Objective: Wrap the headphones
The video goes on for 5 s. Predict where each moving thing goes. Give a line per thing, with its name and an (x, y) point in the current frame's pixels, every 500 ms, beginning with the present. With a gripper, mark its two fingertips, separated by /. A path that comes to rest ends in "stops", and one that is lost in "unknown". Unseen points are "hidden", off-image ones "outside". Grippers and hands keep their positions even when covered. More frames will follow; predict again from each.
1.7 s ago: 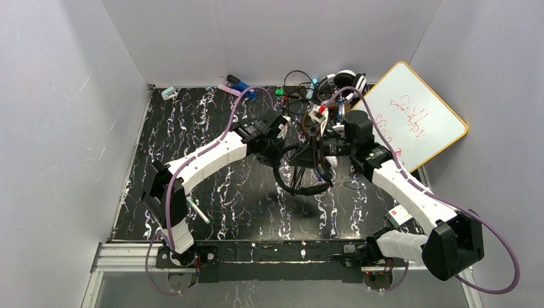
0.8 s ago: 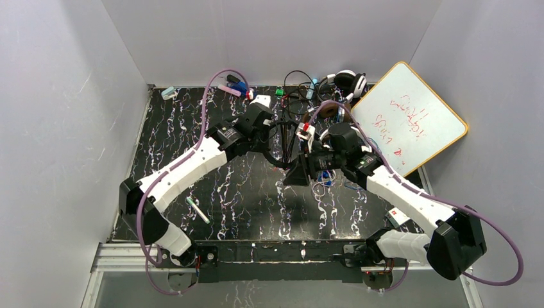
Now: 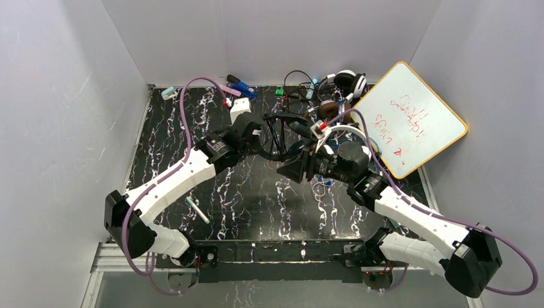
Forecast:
black headphones: (284, 137) (284, 136) (284, 136) (284, 136) (283, 136) (283, 137) (282, 137) (281, 135) (274, 133) (254, 136) (228, 136)
robot's left gripper: (256, 142)/(257, 142) (257, 142)/(258, 142) (259, 143)/(260, 143) (260, 142)/(261, 142) (256, 140)/(257, 140) (253, 140)/(254, 140) (255, 142)/(256, 142) (257, 142)/(258, 141) (251, 141)/(252, 141) (227, 147)/(227, 147) (208, 154)/(209, 153)
robot's right gripper: (277, 169)/(284, 163) (271, 170)/(277, 161) (269, 170)/(276, 159) (266, 162)/(270, 155) (268, 161)/(268, 161) (273, 168)/(273, 168) (277, 165)/(278, 164) (289, 168)/(293, 168) (286, 178)/(296, 174) (283, 183)/(300, 173) (282, 186)/(298, 175)

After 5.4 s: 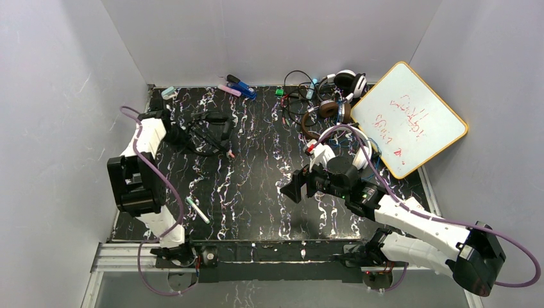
black headphones: (208, 134) (190, 137) (186, 137) (184, 137) (184, 137) (184, 137) (184, 137) (182, 136) (174, 135) stops
white headphones: (344, 148) (344, 148) (344, 148) (344, 148) (344, 148) (344, 148) (344, 148) (344, 148) (344, 148) (348, 143) (316, 118)
robot's left gripper: (196, 151)/(196, 150) (177, 153)/(178, 151) (169, 160)/(180, 142) (185, 152)/(203, 136) (211, 152)/(231, 146) (215, 145)/(233, 141) (218, 137)/(227, 135) (202, 142)/(210, 139) (206, 138)/(227, 129) (211, 148)/(231, 139) (225, 139)/(244, 132)
robot's right gripper: (280, 189)/(295, 177) (282, 189)/(297, 177) (284, 183)/(301, 172) (285, 168)/(306, 158) (315, 148)/(338, 150) (319, 145)/(342, 149) (316, 149)/(339, 151) (313, 149)/(335, 150) (319, 154)/(333, 154) (324, 142)/(337, 142) (291, 110)/(300, 105)

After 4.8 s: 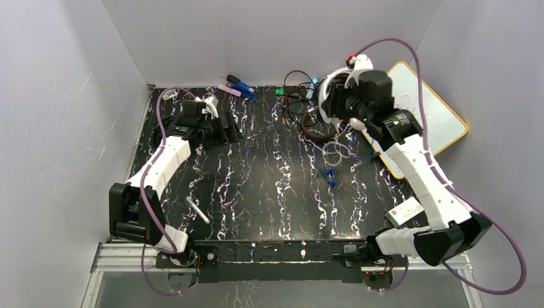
white headphones: (344, 100) (282, 139) (260, 199) (259, 206) (259, 206) (259, 205) (257, 199) (253, 176) (254, 174) (274, 167) (285, 159)
brown headphones: (326, 120) hidden (326, 120) (326, 120) (326, 120) (326, 120) (326, 120) (310, 131) (297, 141) stops
robot's left gripper: (225, 145)/(244, 138) (210, 133)/(231, 124) (215, 157)/(235, 150) (220, 182)/(239, 177) (225, 196)/(245, 194) (227, 205)/(241, 205) (233, 199)/(234, 198) (226, 174)/(227, 174) (229, 172)/(230, 172) (254, 165)/(255, 165) (261, 158)/(262, 158)
robot's right gripper: (321, 105)/(334, 104) (270, 153)/(277, 147) (254, 208)/(262, 194) (265, 181)/(283, 167) (280, 165)/(301, 159) (275, 161)/(293, 168) (278, 165)/(279, 166) (317, 125)/(317, 125) (294, 127)/(294, 127) (261, 148)/(261, 148) (262, 152)/(262, 152)

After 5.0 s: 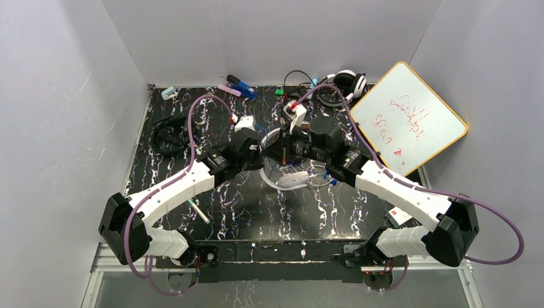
white headphones: (285, 159) (264, 135) (234, 113) (198, 101) (184, 100) (180, 100) (187, 102) (198, 104) (209, 109) (217, 113) (224, 117)
brown headphones: (298, 142) (298, 142) (298, 142) (298, 142) (298, 142) (299, 142) (310, 143) (340, 140) (335, 128) (325, 113) (324, 114)
blue wired earphones: (329, 178) (327, 178) (326, 178) (326, 178) (326, 178) (326, 178) (326, 178) (325, 176) (326, 163) (327, 148) (328, 148)
robot's left gripper: (261, 158)/(262, 158) (237, 139)/(238, 139) (209, 114)/(210, 113) (143, 108)/(145, 107) (140, 105)/(142, 104) (139, 106)/(141, 105) (146, 106)/(148, 106) (159, 107)/(161, 106) (171, 109)/(173, 109) (181, 113)/(183, 113) (192, 118)/(193, 118)
robot's right gripper: (262, 151)/(262, 151) (316, 133)/(316, 133) (341, 130)/(341, 130) (321, 126)/(338, 130) (283, 169)/(298, 160) (277, 164)/(288, 152) (289, 158)/(290, 157) (326, 137)/(326, 137) (328, 111)/(329, 111) (299, 110)/(302, 109) (301, 126)/(317, 121)

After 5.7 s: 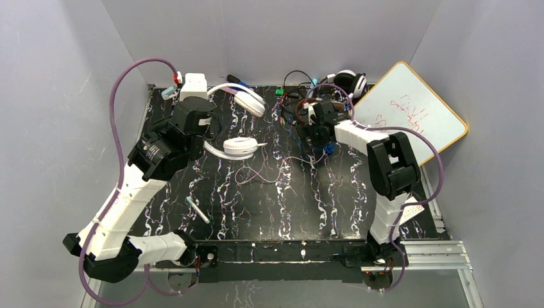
white headphones: (233, 122) (236, 123) (236, 123) (238, 125) (250, 133) (260, 144) (247, 121) (243, 98) (233, 87) (224, 81) (219, 81)
blue wired earphones: (329, 148) (329, 148) (328, 149) (327, 150) (326, 148) (313, 129) stops
robot's left gripper: (198, 118)/(200, 118) (202, 119)/(203, 119) (203, 119)/(204, 119) (203, 119)/(205, 119) (222, 132)/(224, 132) (231, 142)/(233, 142) (220, 127)/(222, 126) (209, 101)/(211, 101) (201, 91)/(203, 91) (190, 87)/(192, 86) (182, 85)/(185, 84)
robot's right gripper: (303, 149)/(323, 142) (313, 146)/(330, 140) (322, 143)/(322, 143) (322, 79)/(322, 79) (299, 116)/(315, 114) (295, 162)/(309, 159) (291, 162)/(301, 152) (275, 172)/(284, 159) (271, 161)/(280, 152) (269, 156)/(275, 149) (273, 152)/(273, 152)

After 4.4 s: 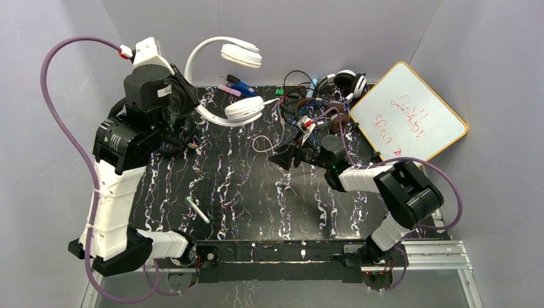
white headphones: (224, 82) (221, 80) (213, 83) (209, 98) (235, 132) (245, 154) (250, 171) stops
blue wired earphones: (311, 128) (311, 128) (320, 139) (330, 151) (332, 156) (323, 144) (313, 129) stops
robot's left gripper: (192, 89)/(194, 88) (188, 86)/(190, 85) (173, 87)/(175, 85) (179, 116)/(181, 115) (212, 145)/(213, 144) (230, 178)/(232, 177) (222, 183)/(237, 177) (222, 184)/(239, 180) stops
robot's right gripper: (269, 157)/(276, 149) (270, 148)/(270, 148) (310, 156)/(310, 156) (374, 152)/(374, 152) (326, 149)/(345, 149) (305, 160)/(320, 154) (304, 163)/(319, 155) (275, 181)/(290, 174) (260, 171)/(278, 167) (262, 176)/(281, 172) (266, 173)/(279, 173)

